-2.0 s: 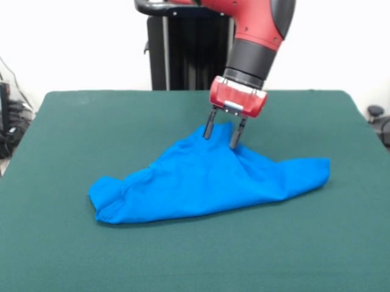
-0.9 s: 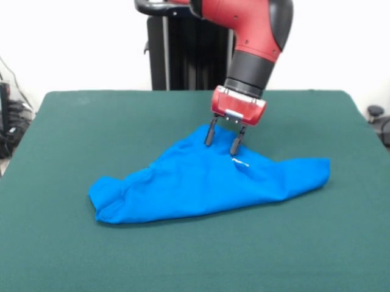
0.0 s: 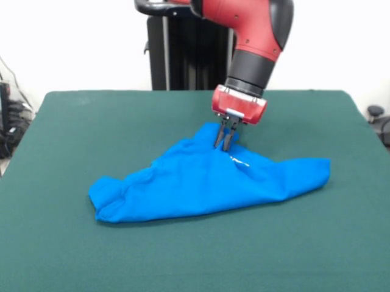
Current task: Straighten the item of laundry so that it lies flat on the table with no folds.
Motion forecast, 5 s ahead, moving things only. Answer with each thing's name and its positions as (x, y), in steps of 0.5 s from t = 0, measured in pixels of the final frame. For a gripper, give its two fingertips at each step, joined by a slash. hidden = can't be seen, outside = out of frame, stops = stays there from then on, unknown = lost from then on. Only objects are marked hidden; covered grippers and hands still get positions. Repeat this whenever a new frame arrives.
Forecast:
gripper: (220, 149)/(220, 149) (230, 153)/(211, 145) (222, 146)/(203, 138) (227, 144)/(208, 136) (255, 139)/(235, 132) (237, 144)/(217, 136) (230, 147)/(210, 140) (235, 152)/(216, 145) (233, 154)/(214, 147) (223, 151)/(223, 151) (223, 151)/(223, 151)

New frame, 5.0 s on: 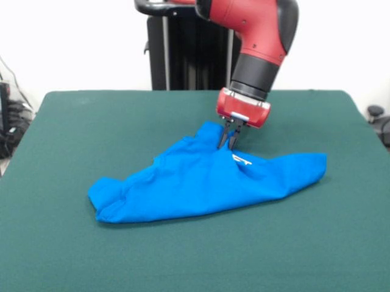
gripper: (223, 151)/(223, 151) (222, 152)/(222, 152) (222, 156)/(209, 151) (227, 156)/(208, 149) (229, 156)/(210, 149) (232, 157)/(213, 150) (232, 158)/(213, 151) (231, 154)/(212, 147) (233, 150)/(214, 143) (235, 150)/(215, 143) (225, 146)/(225, 146)

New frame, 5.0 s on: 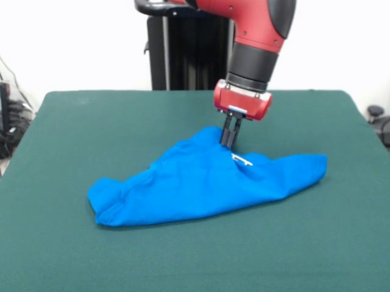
gripper: (225, 146)/(225, 146) (225, 146)/(225, 146) (226, 147)/(226, 147) (236, 150)/(216, 143) (238, 151)/(219, 144) (238, 151)/(218, 145) (234, 150)/(214, 144) (233, 150)/(214, 144) (233, 151)/(213, 145) (232, 152)/(213, 146) (222, 149)/(222, 149)

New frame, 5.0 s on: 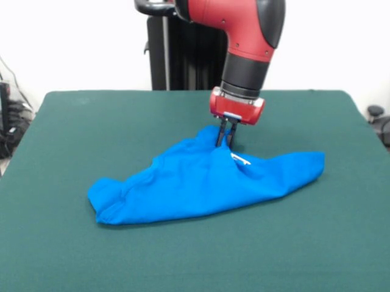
blue garment: (202, 180) (202, 180) (202, 180) (203, 179) (204, 177) (205, 176) (204, 176) (205, 175) (207, 173) stops
gripper: (222, 149)/(222, 149) (222, 149)/(222, 149) (223, 148)/(223, 148) (223, 145)/(223, 145) (225, 142)/(225, 142) (227, 139)/(227, 139) (225, 135)/(225, 135) (227, 133)/(227, 133) (230, 128)/(230, 128) (234, 124)/(234, 124) (235, 124)/(235, 124)

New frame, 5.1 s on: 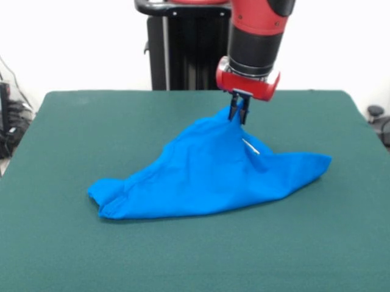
gripper: (235, 123)/(235, 123) (240, 117)/(240, 117) (244, 114)/(244, 114) (244, 115)/(244, 115) (244, 115)/(244, 115) (255, 119)/(232, 113) (255, 124)/(232, 118) (254, 124)/(231, 118) (252, 128)/(229, 122) (254, 128)/(233, 122) (253, 124)/(232, 118)

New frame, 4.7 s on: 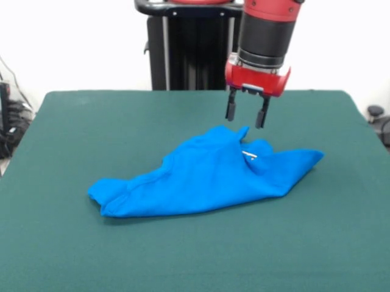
gripper: (254, 127)/(233, 121) (252, 125)/(232, 119) (256, 128)/(235, 123) (261, 131)/(239, 125) (256, 139)/(235, 133) (255, 141)/(234, 135) (254, 137)/(233, 131) (250, 134)/(230, 128) (249, 134)/(229, 128) (243, 133)/(236, 131) (240, 133)/(240, 133)

